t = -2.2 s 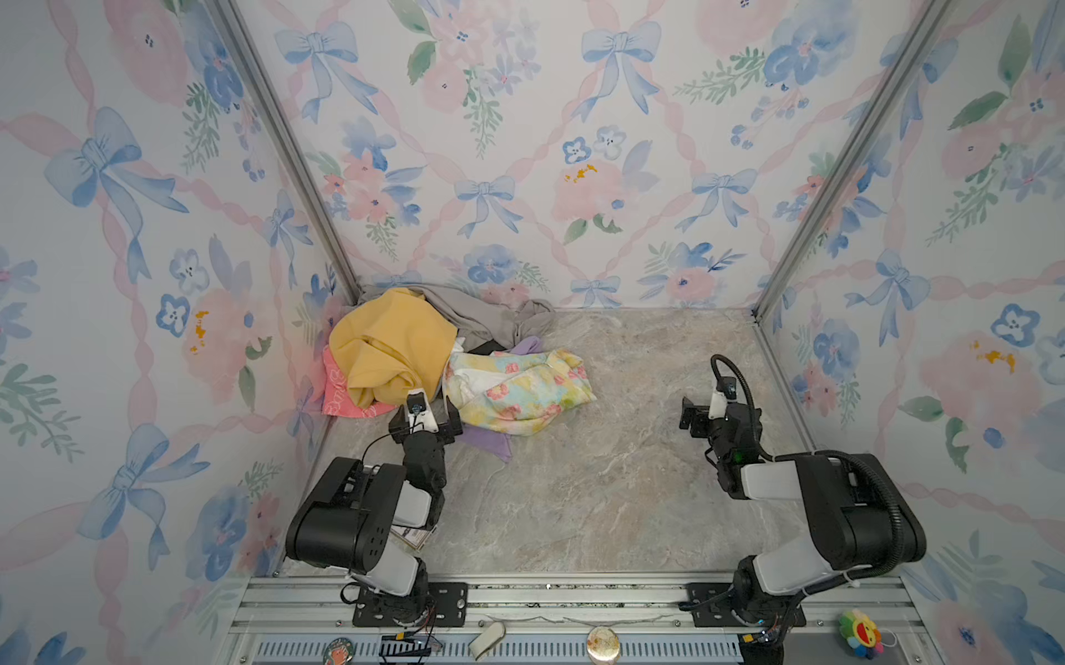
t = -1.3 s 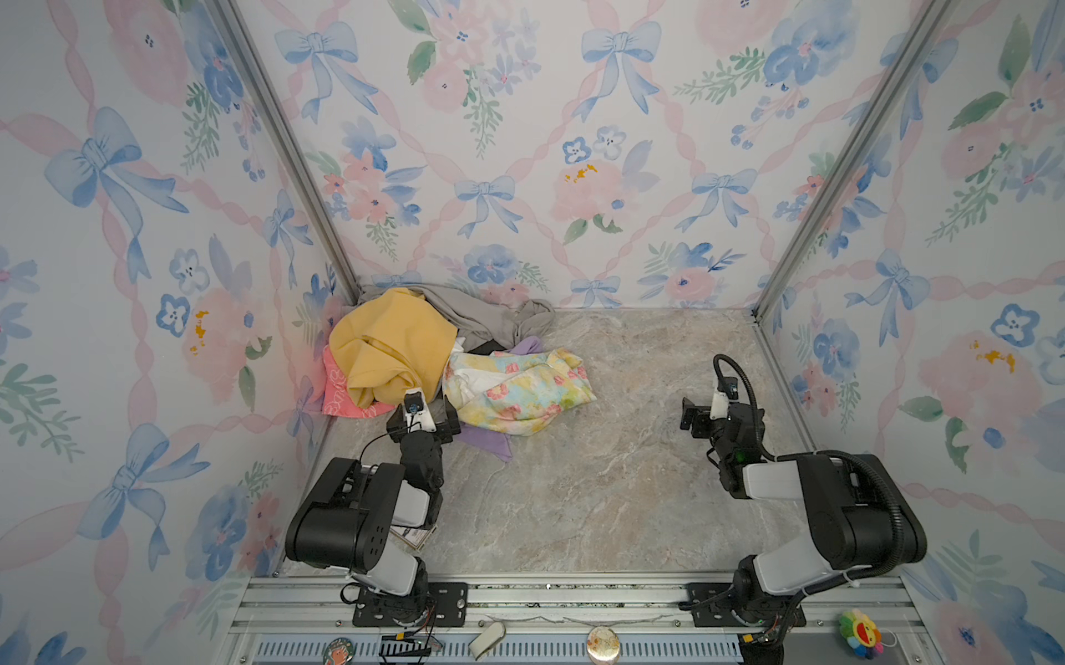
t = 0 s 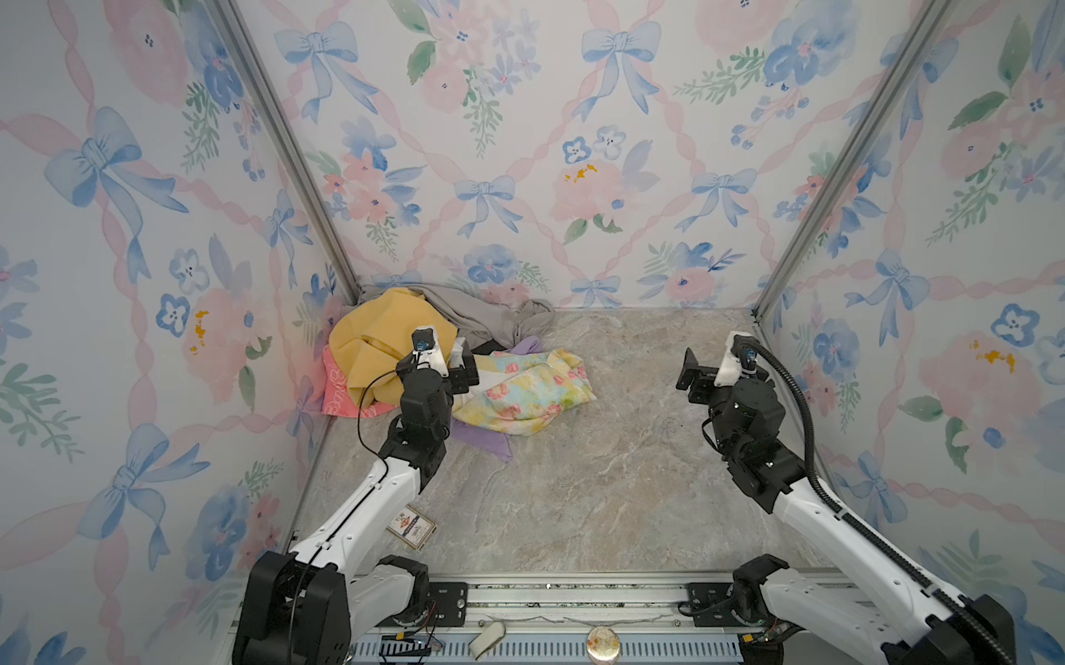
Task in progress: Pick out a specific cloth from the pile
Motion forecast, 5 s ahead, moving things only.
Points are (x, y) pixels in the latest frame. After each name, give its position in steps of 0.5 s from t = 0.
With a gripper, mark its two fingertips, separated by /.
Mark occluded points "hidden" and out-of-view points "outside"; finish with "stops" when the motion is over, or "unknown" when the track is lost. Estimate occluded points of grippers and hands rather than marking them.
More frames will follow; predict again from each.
purple cloth: (501, 401) (501, 401) (501, 401) (501, 401) (501, 401) (501, 401) (501, 401) (501, 397) (504, 368) (509, 321) (558, 276)
pastel floral cloth: (517, 389) (517, 389) (517, 389) (517, 389) (517, 389) (517, 389) (517, 389) (518, 389) (529, 389) (544, 390) (541, 394)
robot's left gripper: (421, 348)/(465, 343) (422, 376)/(464, 367) (434, 415)/(469, 404) (454, 401)/(494, 401) (480, 384)/(516, 391) (481, 384)/(517, 390) (481, 383)/(516, 390) (481, 383)/(516, 388) (469, 377)/(505, 379) (458, 375)/(494, 375) (456, 375)/(492, 375)
robot's right gripper: (687, 352)/(737, 357) (582, 329)/(626, 325) (512, 318)/(548, 315) (527, 334)/(557, 333) (533, 331)/(559, 330) (521, 341)/(544, 339) (516, 343)/(537, 339) (519, 336)/(521, 336) (512, 283)/(513, 282) (507, 257)/(508, 256) (555, 179)/(556, 178)

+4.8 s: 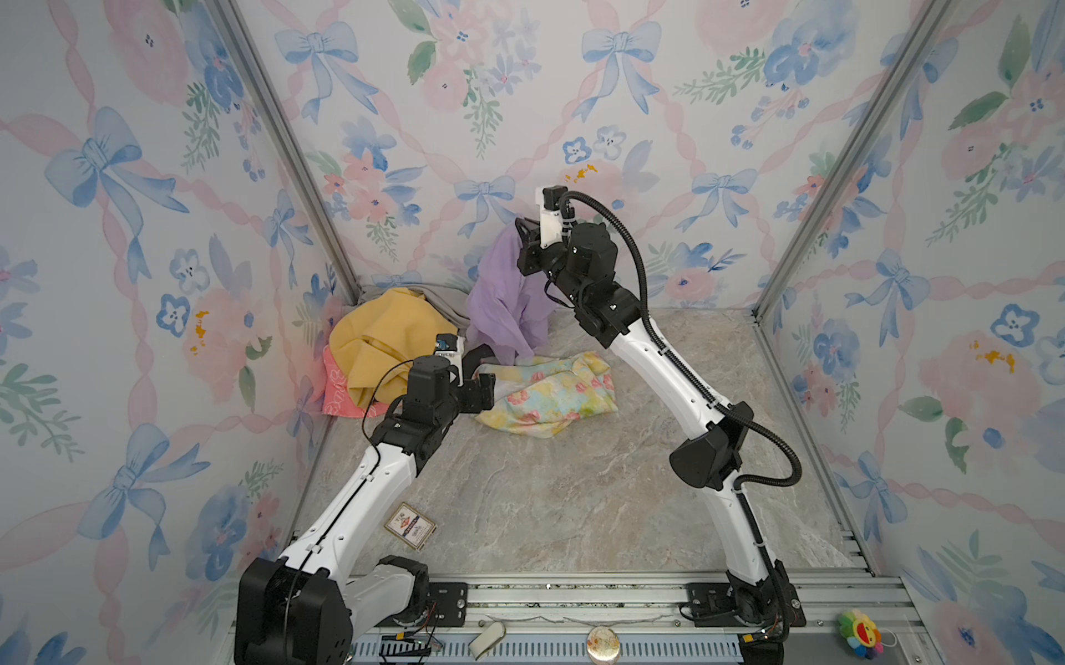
purple cloth: (509, 299) (631, 241) (779, 293) (690, 316) (685, 349) (687, 369) (692, 371) (696, 370) (705, 369) stops
robot's left gripper: (456, 375)/(493, 374) (456, 375)/(493, 375) (462, 375)/(499, 377) (464, 376)/(501, 378) (464, 376)/(501, 378) (465, 376)/(502, 379) (464, 376)/(502, 379) (478, 378)/(514, 385) (490, 381)/(525, 390) stops
robot's right gripper: (519, 219)/(521, 218) (690, 123)/(693, 124) (781, 172)/(783, 172) (761, 245)/(763, 245) (741, 300)/(743, 300) (713, 347)/(714, 347) (702, 330)/(741, 333) (634, 361)/(665, 357) (624, 387)/(647, 383) (628, 384)/(631, 383) (642, 378)/(643, 378)

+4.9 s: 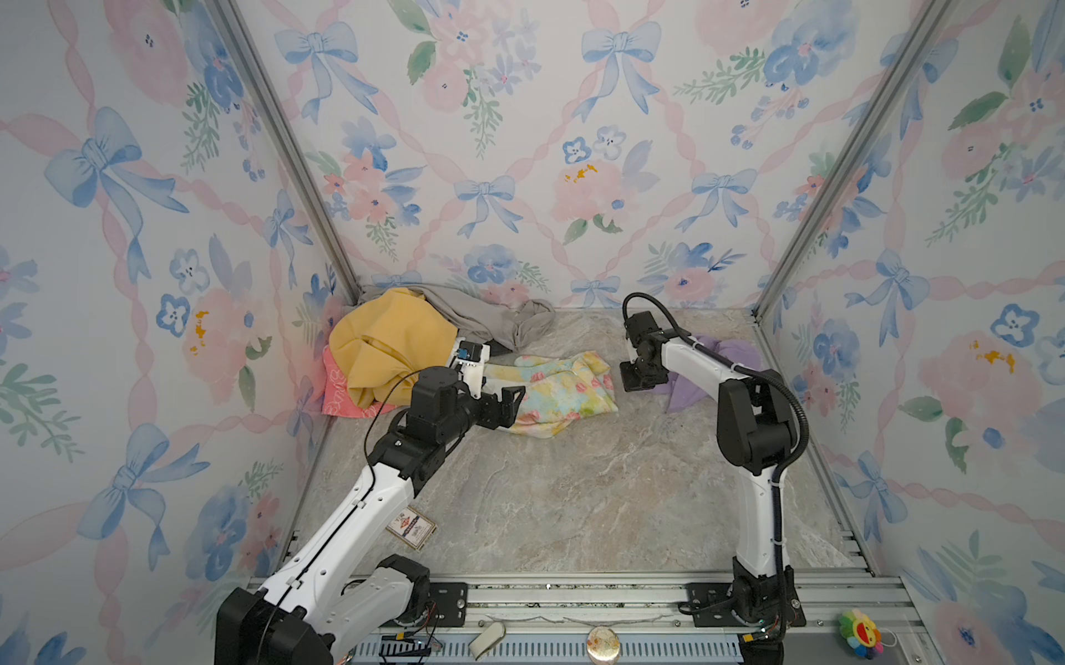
robot's left gripper: (488, 379)/(523, 389) (485, 379)/(521, 388) (486, 380)/(522, 389) (461, 378)/(503, 384) (410, 390)/(458, 388) (407, 390)/(452, 385) (416, 403)/(457, 399) stops
robot's right gripper: (636, 385)/(637, 385) (709, 363)/(710, 363) (707, 389)/(712, 390) (709, 346)/(754, 356) (723, 389)/(769, 399) (718, 394)/(764, 402) (698, 405)/(741, 410) (684, 409)/(726, 410) (686, 396)/(726, 397) stops

